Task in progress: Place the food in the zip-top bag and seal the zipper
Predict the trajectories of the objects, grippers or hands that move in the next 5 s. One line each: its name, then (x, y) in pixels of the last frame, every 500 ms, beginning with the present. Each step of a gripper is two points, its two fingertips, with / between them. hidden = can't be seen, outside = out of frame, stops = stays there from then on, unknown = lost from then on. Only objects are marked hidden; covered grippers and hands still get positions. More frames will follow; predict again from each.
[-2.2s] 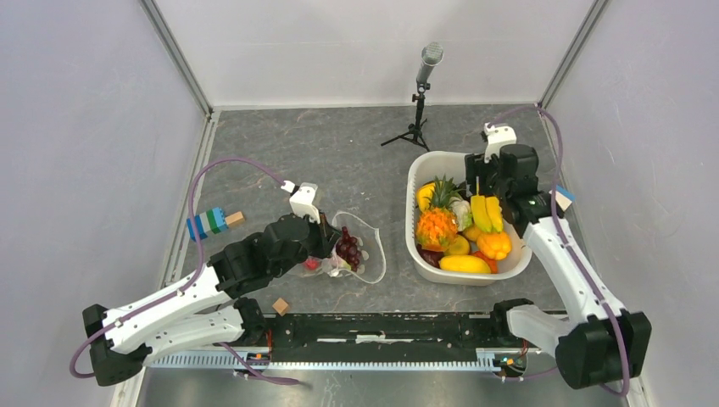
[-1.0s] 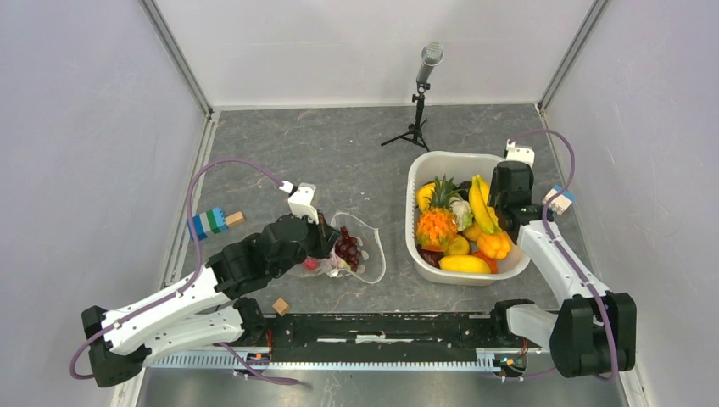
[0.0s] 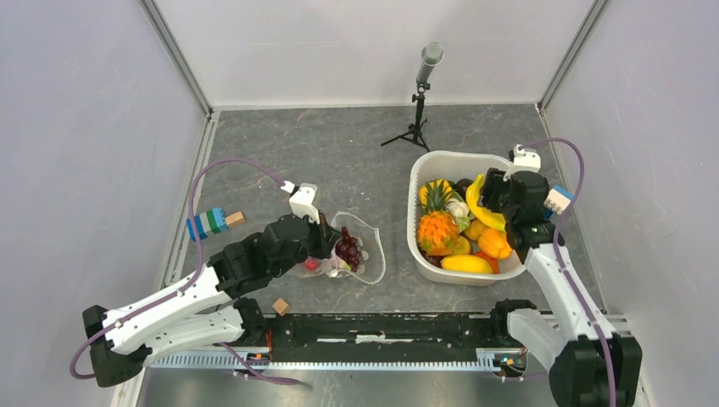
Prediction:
white cauliflower: (458, 210) (458, 214) (458, 214) (457, 213) (455, 211) (458, 209) (469, 194) (467, 180) (431, 199) (388, 235) (368, 252)
robot's right gripper: (481, 189)/(503, 191) (435, 217)/(459, 209) (432, 217)/(458, 209) (445, 214)/(471, 212) (447, 213)/(469, 216) (456, 212)/(464, 213) (476, 189)/(487, 189) (473, 183)/(483, 180) (442, 192)/(449, 185) (394, 240)/(397, 231) (374, 251)/(378, 241)

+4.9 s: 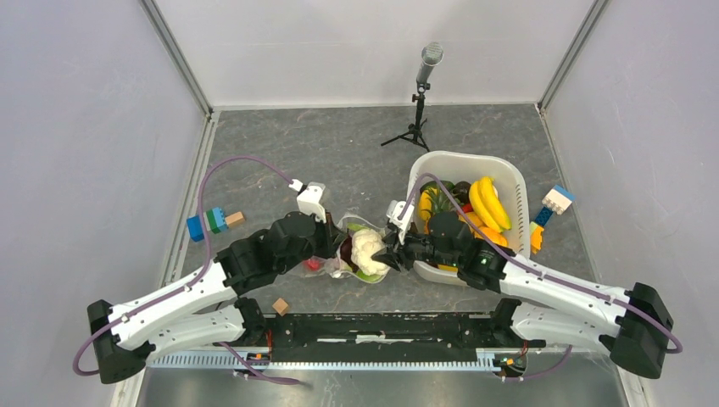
white cauliflower: (370, 252) (358, 251) (351, 247) (339, 246) stops
orange toy pineapple: (443, 221) (444, 220) (444, 220) (446, 221) (451, 222) (456, 226) (462, 232) (460, 231) (464, 233) (453, 229) (454, 231)
robot's left gripper: (345, 233)/(345, 233) (351, 241)/(351, 241) (354, 238)/(354, 238) (350, 234)/(350, 234) (330, 225)/(330, 225) stops
robot's right gripper: (373, 254)/(377, 244) (359, 252)/(363, 242) (352, 246)/(357, 236) (337, 247)/(349, 226) (354, 242)/(368, 217) (416, 194)/(431, 188) (452, 203)/(465, 200) (429, 202)/(447, 195) (417, 223)/(436, 208) (417, 218)/(435, 203) (422, 210)/(430, 203)

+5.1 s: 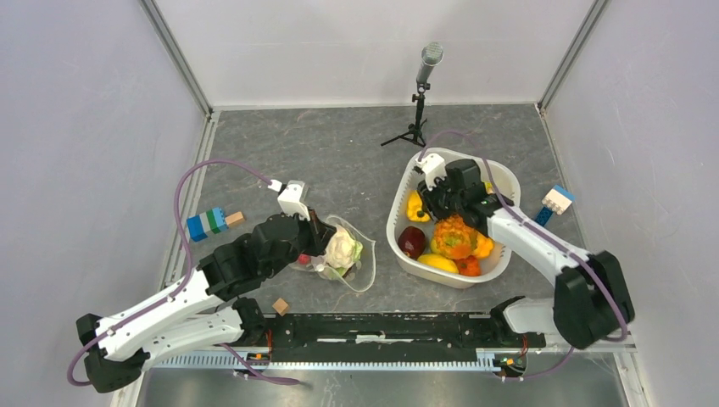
white cauliflower: (342, 250) (342, 250) (342, 251) (342, 251) (344, 253) (346, 254) (351, 263) (353, 266) (354, 267) (353, 265) (347, 263)
yellow bell pepper: (418, 206) (420, 215) (422, 215) (427, 217) (426, 217) (426, 217) (424, 217) (425, 200) (413, 209) (366, 265) (357, 254)
dark red grapes: hidden hidden hidden hidden hidden hidden (338, 244) (339, 245) (339, 245) (339, 245) (323, 257)
robot's right gripper: (422, 208)/(430, 201) (415, 210)/(433, 193) (414, 221)/(426, 194) (422, 226)/(430, 201) (426, 203)/(431, 194) (422, 213)/(438, 191) (424, 230)/(435, 213) (427, 215)/(438, 200) (419, 205)/(432, 187) (372, 283)/(373, 261) (347, 265)/(353, 245)

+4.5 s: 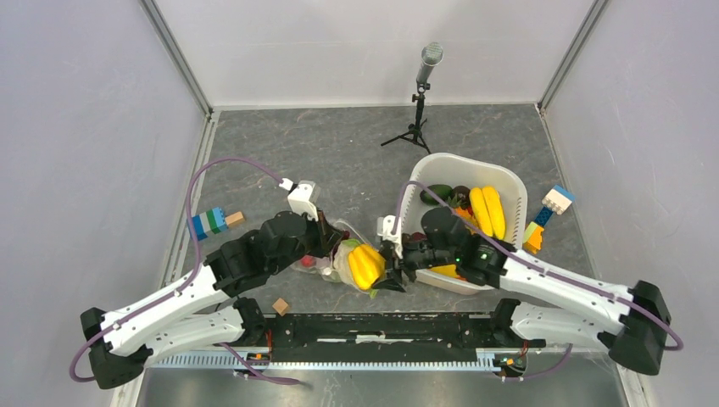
clear zip-top bag: (337, 257) (330, 264) (322, 271) (324, 263) (331, 251) stops
yellow bell pepper: (366, 265) (357, 254) (348, 242) (340, 254) (339, 252) (334, 252) (324, 258) (319, 257) stops
dark red grapes: (339, 245) (323, 257) (306, 270) hidden hidden hidden hidden hidden hidden hidden hidden
robot's left gripper: (341, 232)/(341, 232) (343, 235)/(343, 235) (344, 237)/(344, 237) (335, 235)/(335, 235) (340, 234)/(340, 234) (341, 234)/(341, 234) (337, 231)/(337, 231) (328, 228)/(328, 228) (328, 229)/(328, 229) stops
robot's right gripper: (372, 284)/(373, 262) (347, 265)/(353, 245) (346, 249)/(354, 228) (345, 276)/(342, 253) (335, 265)/(339, 234) (340, 239)/(345, 227) (337, 256)/(344, 234) (353, 239)/(363, 218) (360, 238)/(366, 228) (358, 239)/(364, 228) (361, 235)/(361, 235)

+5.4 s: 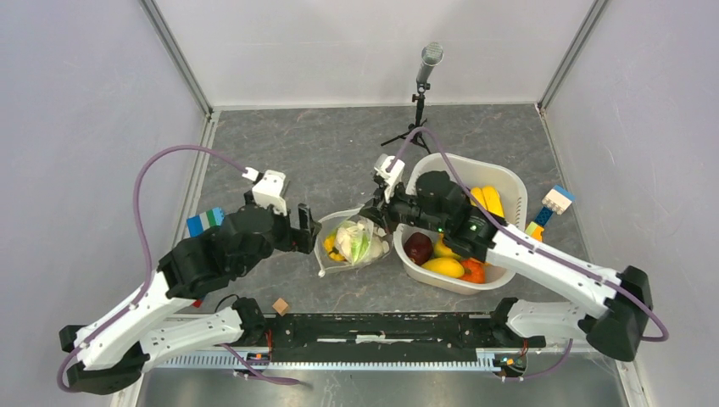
clear zip-top bag: (351, 241) (356, 222) (356, 218) (354, 219) (349, 221) (345, 223) (347, 224) stops
white cauliflower: (355, 242) (358, 225) (358, 221) (356, 220) (355, 218) (353, 216) (356, 213) (359, 213) stops
yellow bell pepper: (335, 246) (337, 226) (338, 222) (335, 223) (329, 224) stops
dark red grapes: hidden (380, 224) (380, 224) (373, 228) (360, 237) (348, 245) (345, 247) stops
robot's left gripper: (287, 216)/(320, 224) (303, 243)/(332, 250) (308, 232)/(338, 237) (330, 234)/(331, 234) (316, 212)/(317, 213) (315, 226)/(316, 226) (314, 229)/(314, 229) (320, 232)/(320, 233) stops
robot's right gripper: (359, 208)/(359, 208) (375, 187)/(375, 187) (373, 187)/(373, 187) (373, 188)/(373, 188) (389, 172)/(389, 172) (384, 186)/(384, 186) (389, 186)/(393, 184) (398, 183)/(419, 167) (428, 195)/(449, 180) (427, 211)/(447, 190) (422, 205)/(438, 187)

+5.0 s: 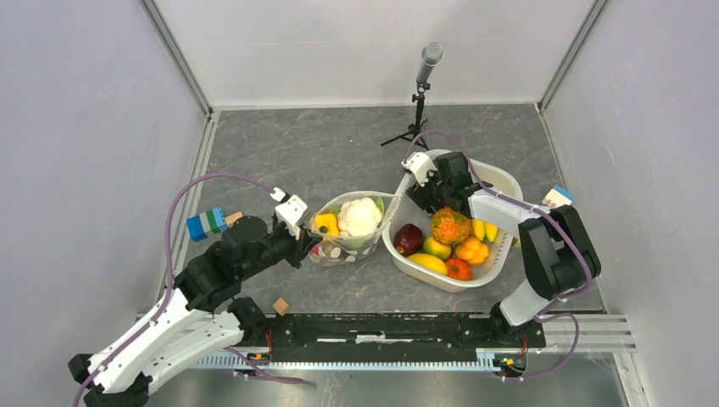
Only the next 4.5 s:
dark green avocado: (427, 195) (427, 195) (427, 194) (427, 193) (427, 192) (426, 193) (424, 194) (426, 187) (423, 176) (375, 196)
robot's right gripper: (422, 205)/(437, 187) (423, 202)/(434, 188) (420, 198)/(438, 178) (416, 206)/(436, 187) (420, 201)/(434, 188) (421, 192)/(438, 177) (414, 211)/(431, 193) (418, 198)/(431, 185) (417, 183)/(432, 167) (368, 206)/(375, 184)

